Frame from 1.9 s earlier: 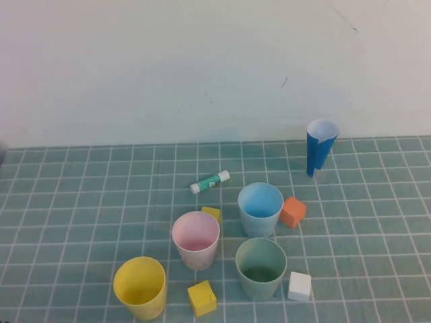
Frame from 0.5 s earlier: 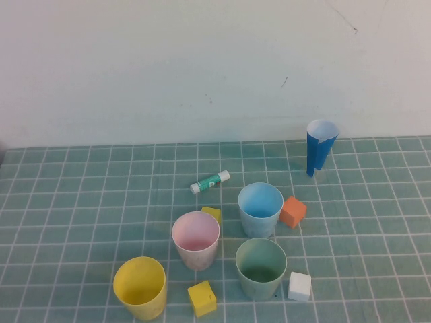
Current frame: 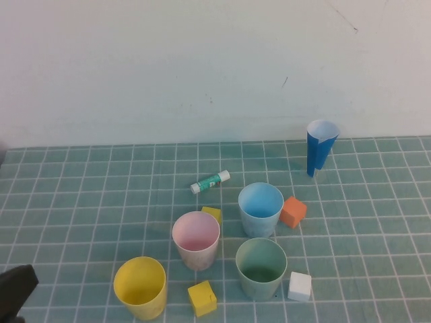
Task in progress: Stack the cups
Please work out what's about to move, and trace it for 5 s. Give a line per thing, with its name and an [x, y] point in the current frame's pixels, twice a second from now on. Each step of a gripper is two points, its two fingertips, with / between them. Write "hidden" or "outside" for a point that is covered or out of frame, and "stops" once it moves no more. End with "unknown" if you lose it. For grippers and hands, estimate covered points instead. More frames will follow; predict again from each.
yellow cup: [140, 288] [140, 288] [140, 288] [140, 288] [143, 254] [161, 227] [189, 220] [196, 227] [195, 233] stops
robot's left gripper: [29, 275]/[29, 275] [67, 251]/[67, 251] [93, 268]/[114, 274] [111, 270]/[139, 277] [126, 272]/[127, 273] [152, 164]/[152, 164] [174, 206]/[175, 207] [178, 205]/[180, 206] [167, 168]/[176, 172] [97, 211]/[97, 211] [55, 261]/[56, 261]
robot's right gripper: outside outside outside outside outside outside outside outside outside outside [385, 186]/[385, 186]

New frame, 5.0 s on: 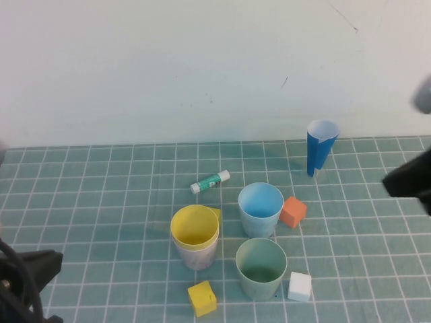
yellow cup: [195, 233] [195, 233] [195, 233] [195, 233] [195, 233] [195, 233] [195, 233] [195, 233] [195, 233] [195, 234] [190, 196]
pink cup: [196, 240] [196, 240] [196, 240] [196, 240] [196, 240] [196, 240] [196, 240] [196, 240] [196, 240] [196, 241] [193, 203]
light blue cup: [260, 210] [260, 210] [260, 210] [261, 216] [262, 229] [264, 243] [262, 258] stops
robot's left gripper: [55, 261]/[56, 261] [47, 266]/[48, 267] [48, 271]/[48, 271] [53, 288]/[53, 288] [52, 286]/[52, 286] [52, 285]/[52, 286] [58, 279]/[60, 280] [101, 206]/[123, 214] [151, 202]/[175, 211] [165, 235]/[188, 242] [172, 193]/[173, 193]
robot's right gripper: [385, 186]/[385, 186] [311, 176]/[313, 174] [265, 191]/[289, 175] [274, 201]/[277, 199] [269, 142]/[270, 141] [277, 227]/[278, 226] [272, 229]/[282, 217] [284, 174]/[287, 170] [348, 298]/[348, 297] [365, 310]/[365, 310] [369, 322]/[369, 322]

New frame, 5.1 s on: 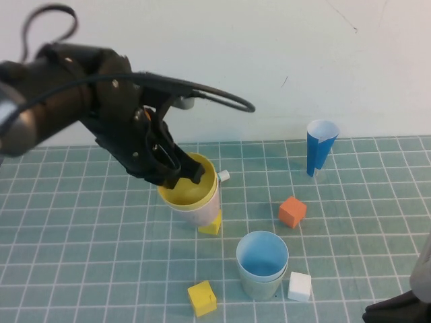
yellow cup: [189, 186] [263, 231] [260, 238] [264, 248] stops
pink cup: [193, 194] [265, 238] [260, 245] [263, 254] stops
robot's left gripper: [172, 182]/[173, 183] [242, 216]/[243, 217] [238, 220]/[240, 221] [232, 179]/[246, 187] [170, 195]/[171, 195] [95, 302]/[95, 303] outside outside outside outside outside
robot's right gripper: [370, 321]/[371, 321] [374, 322]/[374, 322] outside [422, 305]/[422, 305] outside outside outside outside outside outside outside

